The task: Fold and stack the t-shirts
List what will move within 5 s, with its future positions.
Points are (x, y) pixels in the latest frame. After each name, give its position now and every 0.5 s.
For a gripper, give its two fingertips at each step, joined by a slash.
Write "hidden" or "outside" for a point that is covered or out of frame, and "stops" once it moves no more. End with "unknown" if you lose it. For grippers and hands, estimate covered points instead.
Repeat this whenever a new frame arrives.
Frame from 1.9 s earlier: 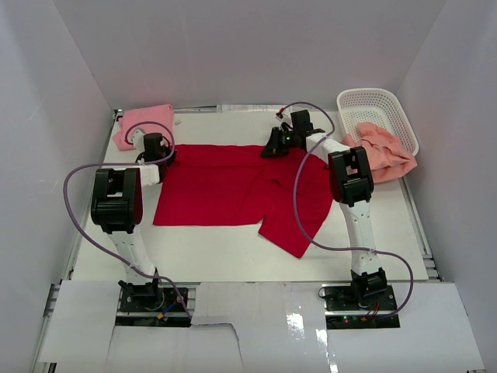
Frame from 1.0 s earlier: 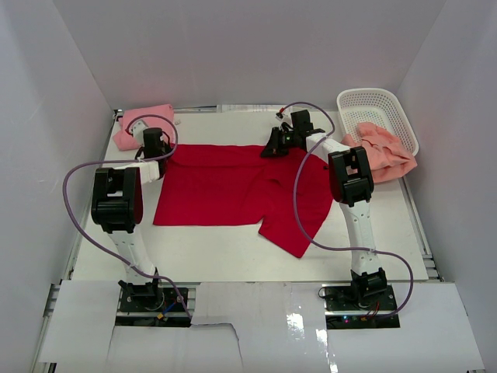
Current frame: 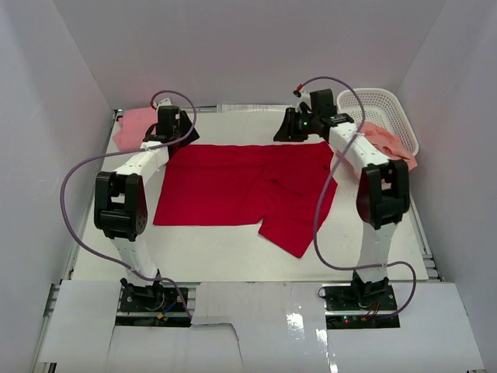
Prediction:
robot's left gripper: (181, 141)/(195, 134) (153, 170)/(171, 159) (149, 194)/(165, 180) (147, 197)/(164, 183) (147, 198)/(164, 184) (148, 200)/(165, 186) (148, 200)/(165, 185) (148, 200)/(165, 185) (148, 200)/(165, 186) (155, 216)/(170, 201) (148, 226)/(158, 210)
robot's right gripper: (274, 139)/(279, 140) (301, 218)/(312, 217) (300, 262)/(311, 261) (299, 258)/(310, 256) (299, 259)/(311, 258) (296, 256)/(306, 255) (294, 254)/(303, 253) (296, 252)/(296, 252) (295, 248)/(295, 248) (294, 236)/(294, 236) (294, 231)/(294, 231)

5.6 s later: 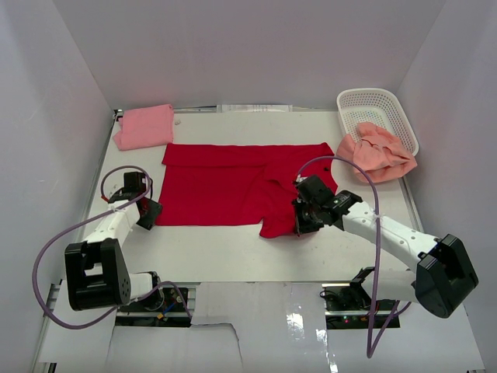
red t-shirt: (249, 186) (249, 186) (249, 186) (249, 186) (249, 186) (249, 186) (245, 184) (247, 179) (248, 175) stops
robot's left gripper: (153, 224)/(158, 214) (157, 222)/(159, 217) (156, 222)/(159, 217) (156, 224)/(159, 218) (156, 226)/(159, 220) (158, 225)/(158, 225) (160, 218)/(160, 218) (158, 197)/(158, 197) (160, 189)/(160, 189) (160, 176)/(160, 176) (159, 169)/(159, 169)
robot's right gripper: (296, 231)/(296, 231) (296, 231)/(296, 231) (297, 230)/(297, 230) (297, 230)/(297, 230) (297, 230)/(297, 230) (298, 230)/(298, 230) (299, 207)/(299, 207) (305, 192)/(305, 192) (309, 176)/(309, 176) (305, 168)/(305, 168) (308, 162)/(308, 162)

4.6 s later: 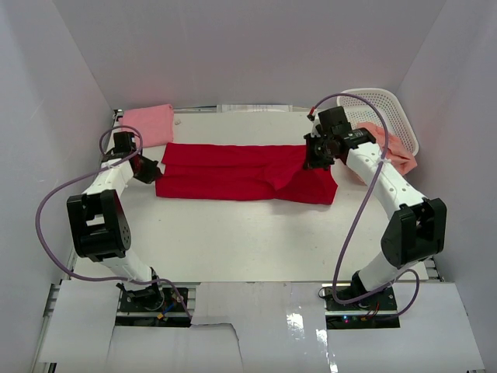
robot's left gripper: (160, 175)/(160, 175) (159, 168)/(159, 168) (162, 159)/(162, 159) (167, 161)/(167, 161) (167, 160)/(167, 160) (168, 163)/(168, 163) (167, 162)/(169, 159) (157, 152)/(165, 141) (212, 156)/(221, 149) (225, 168)/(235, 162) (224, 174)/(233, 168)
robot's right gripper: (305, 168)/(305, 168) (309, 160)/(309, 160) (308, 154)/(308, 154) (309, 153)/(309, 153) (307, 150)/(307, 150) (307, 148)/(307, 148) (303, 145)/(307, 146) (303, 143)/(310, 144) (294, 162)/(300, 164) (283, 172)/(289, 176) (282, 160)/(282, 160)

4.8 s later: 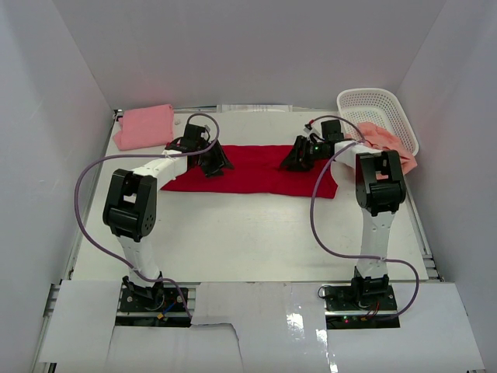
red t-shirt: (250, 169) (250, 169) (250, 169) (250, 169) (250, 169) (249, 169) (249, 168) (245, 167) (241, 167) (237, 171) (236, 178)
robot's left gripper: (224, 173)/(234, 168) (223, 174)/(233, 169) (217, 177)/(227, 171) (184, 178)/(193, 170) (177, 181)/(186, 172) (172, 182)/(181, 174) (172, 184)/(181, 177) (171, 193)/(180, 185) (175, 208)/(184, 200) (194, 227)/(204, 219) (205, 246)/(215, 238)
robot's right gripper: (281, 165)/(286, 168) (273, 141)/(278, 146) (280, 150)/(290, 155) (308, 184)/(308, 184) (315, 194)/(315, 194) (322, 193)/(322, 193) (325, 193)/(325, 193) (322, 182)/(322, 182) (315, 162)/(315, 162) (305, 147)/(305, 147) (300, 140)/(300, 140)

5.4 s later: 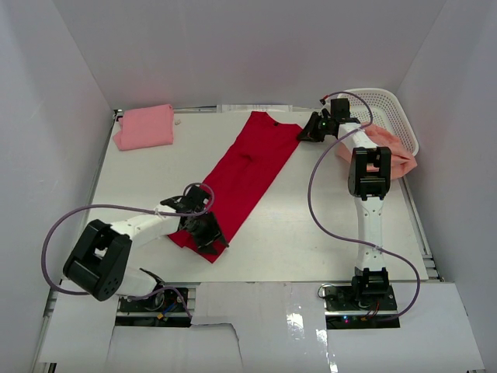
red t-shirt: (235, 184) (235, 185) (235, 185) (235, 185) (235, 186) (240, 190) (247, 197) (246, 201) stops
robot's left gripper: (217, 252)/(228, 245) (201, 195)/(215, 189) (165, 199)/(179, 194) (168, 208)/(181, 203) (174, 215)/(186, 209) (189, 227)/(201, 222) (208, 245)/(219, 239) (210, 256)/(221, 250) (203, 245)/(216, 240) (214, 153)/(227, 149) (232, 140)/(244, 138)
robot's right gripper: (297, 138)/(298, 138) (297, 138)/(298, 138) (298, 139)/(299, 139) (298, 139)/(299, 139) (298, 138)/(299, 139) (295, 134)/(296, 134) (284, 134)/(285, 134) (274, 135)/(275, 135) (277, 127)/(279, 127) (270, 130)/(276, 129) (265, 216)/(272, 214)

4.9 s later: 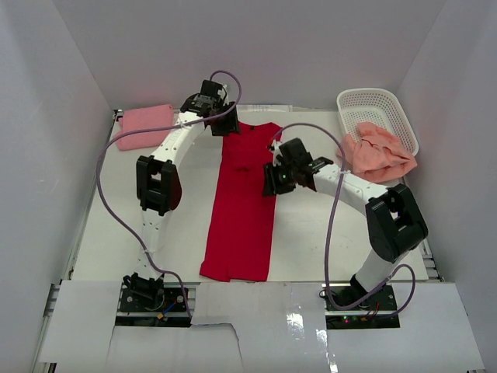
red t-shirt: (245, 202) (245, 202) (244, 200) (242, 195) (238, 189) (235, 187) stops
robot's left gripper: (229, 134)/(241, 132) (239, 149)/(249, 147) (242, 150)/(252, 148) (238, 143)/(247, 140) (229, 140)/(239, 136) (211, 141)/(225, 136) (176, 161)/(200, 157) (183, 208)/(204, 199) (186, 232)/(204, 219) (188, 239)/(206, 225) (195, 247)/(212, 235)
robot's right gripper: (263, 194)/(270, 192) (257, 230)/(265, 227) (255, 242)/(263, 239) (255, 246)/(263, 243) (258, 250)/(265, 248) (258, 249)/(277, 244) (266, 243)/(287, 239) (263, 250)/(285, 249) (257, 253)/(273, 254) (258, 256)/(264, 256) (261, 254)/(263, 254)

